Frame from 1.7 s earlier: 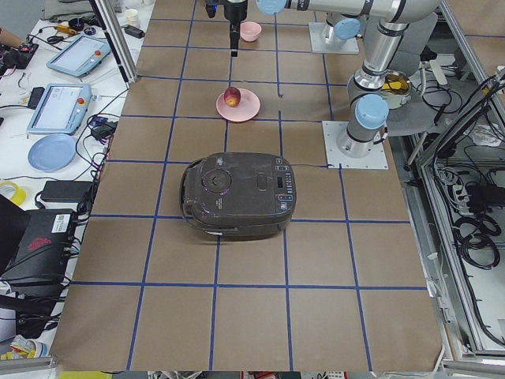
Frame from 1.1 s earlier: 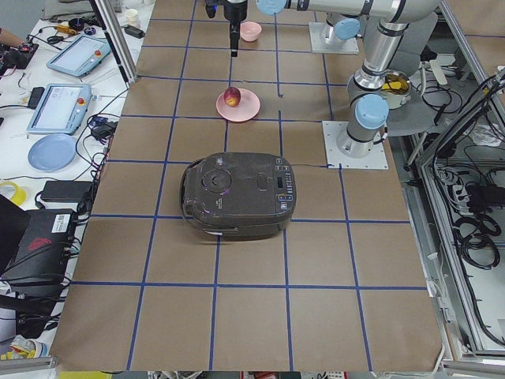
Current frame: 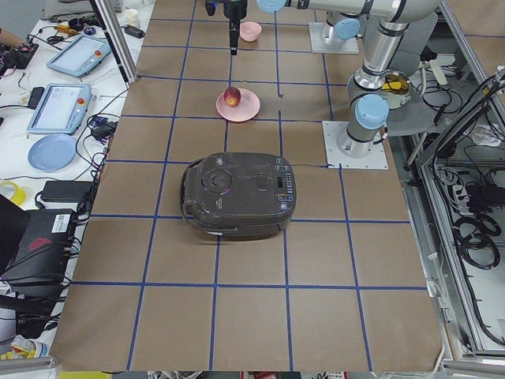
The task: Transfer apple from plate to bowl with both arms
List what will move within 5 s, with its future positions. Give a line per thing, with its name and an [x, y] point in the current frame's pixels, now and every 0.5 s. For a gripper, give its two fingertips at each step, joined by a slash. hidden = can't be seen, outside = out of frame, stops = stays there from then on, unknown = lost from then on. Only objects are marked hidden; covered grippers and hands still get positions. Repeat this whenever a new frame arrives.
robot's left gripper: [234, 57]/[234, 42] [233, 58]/[234, 43] [234, 58]/[234, 43] [235, 57]/[236, 42] [235, 56]/[235, 41] [232, 63]/[231, 49] [229, 84]/[228, 70] [232, 99]/[231, 85] [232, 103]/[231, 89] [232, 105]/[231, 93] [227, 101]/[229, 90]
robot's right gripper: outside outside outside outside outside outside outside [238, 13]/[235, 5] [247, 28]/[243, 21] [250, 33]/[248, 28] [250, 31]/[250, 30]

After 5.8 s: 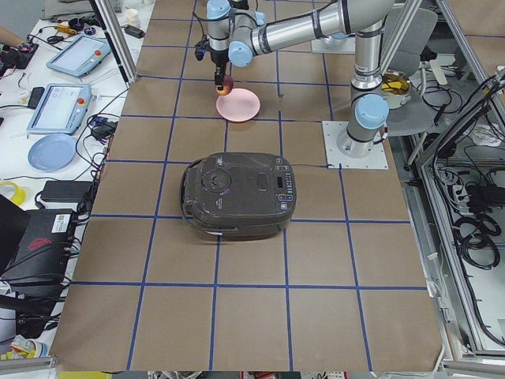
red apple: [225, 85] [226, 84] [227, 82] [229, 78] [237, 63] [244, 49] [248, 48] [250, 52] stops
robot's left gripper: [220, 92]/[223, 82] [220, 94]/[222, 84] [222, 91]/[225, 81] [225, 84]/[227, 74] [235, 66]/[236, 55] [244, 53]/[244, 43] [248, 53]/[248, 43] [248, 55]/[248, 45] [248, 58]/[248, 48] [248, 60]/[248, 50] [248, 58]/[248, 45]
robot's right gripper: [250, 40]/[250, 40] [254, 50]/[254, 50] [253, 53]/[254, 52] [248, 47]/[249, 42] [235, 14]/[237, 6] outside outside outside outside outside outside

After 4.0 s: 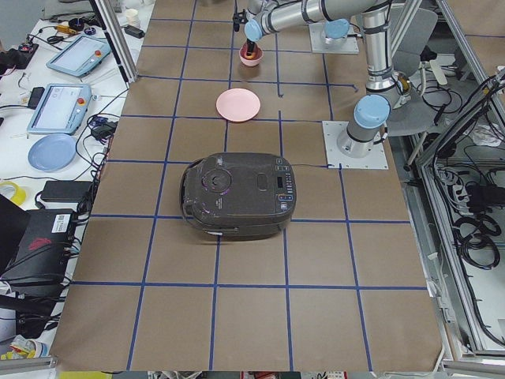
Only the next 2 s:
robot's left gripper: [248, 58]/[248, 48] [248, 60]/[248, 50] [248, 57]/[248, 45] [246, 51]/[246, 38] [238, 61]/[238, 48]

